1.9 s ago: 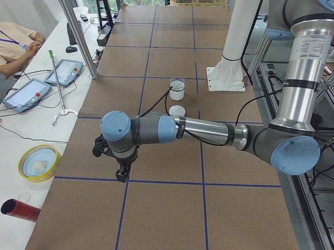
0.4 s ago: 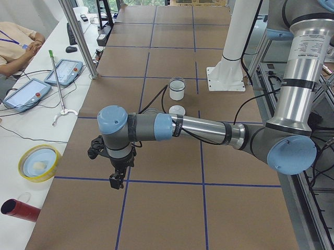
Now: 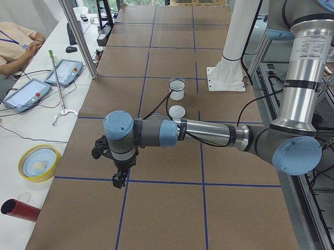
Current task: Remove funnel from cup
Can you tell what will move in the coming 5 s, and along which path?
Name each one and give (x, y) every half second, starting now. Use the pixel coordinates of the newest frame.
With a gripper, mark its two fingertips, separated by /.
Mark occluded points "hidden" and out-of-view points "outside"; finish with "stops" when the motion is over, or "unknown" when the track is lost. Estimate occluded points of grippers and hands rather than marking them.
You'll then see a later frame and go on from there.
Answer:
clear glass funnel: (177, 83) (177, 83) (177, 83) (177, 83) (177, 83) (177, 83) (177, 83) (177, 82) (176, 79) (173, 76) (161, 73)
robot's left gripper: (123, 177)/(133, 159) (140, 134)/(142, 118) (150, 99)/(147, 86) (163, 83)/(159, 73) (173, 80)/(169, 72) (176, 82)/(172, 75) (175, 82)/(173, 78) (174, 79)/(174, 78) (174, 75)/(174, 74) (170, 67)/(170, 67) (162, 59)/(162, 59)

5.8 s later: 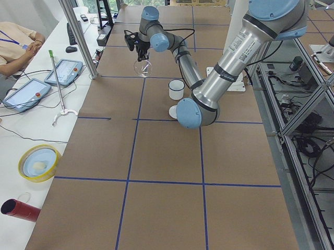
clear glass funnel: (142, 68) (133, 78) (124, 88) (119, 95) (121, 98) stops
robot's left gripper: (134, 63)/(133, 63) (117, 75)/(116, 74) (114, 85)/(113, 84) (117, 88)/(117, 88) (119, 91)/(118, 90) (120, 93)/(119, 90) (125, 94)/(120, 85) (138, 96)/(134, 87) (155, 103)/(150, 95) (174, 107)/(169, 99) (180, 111)/(175, 103)

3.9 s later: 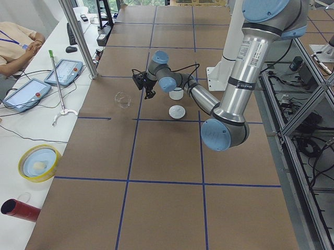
white round lid: (177, 111) (177, 111) (177, 111) (177, 111) (177, 111) (177, 110) (176, 101) (174, 83) (175, 83) stops
robot's left gripper: (152, 102)/(147, 94) (172, 106)/(168, 99) (180, 110)/(175, 102) (179, 112)/(174, 105) (179, 113)/(175, 107) (179, 112)/(176, 108) (177, 102)/(175, 99) (175, 83)/(172, 80) (177, 83)/(174, 80) stops

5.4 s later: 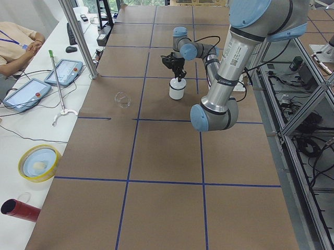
robot's left gripper: (179, 82)/(177, 79) (180, 83)/(176, 79) (177, 82)/(170, 75) (155, 86)/(152, 77) (138, 106)/(138, 94) (127, 142)/(132, 127) (128, 175)/(135, 156) (134, 179)/(141, 159) (135, 179)/(141, 159) (139, 182)/(145, 162) (137, 184)/(144, 164)

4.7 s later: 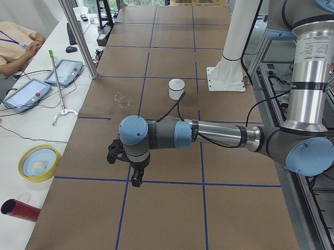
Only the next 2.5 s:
robot's left gripper: (139, 182)/(145, 162) (135, 185)/(142, 165) (132, 188)/(139, 168) (130, 192)/(136, 172) stops

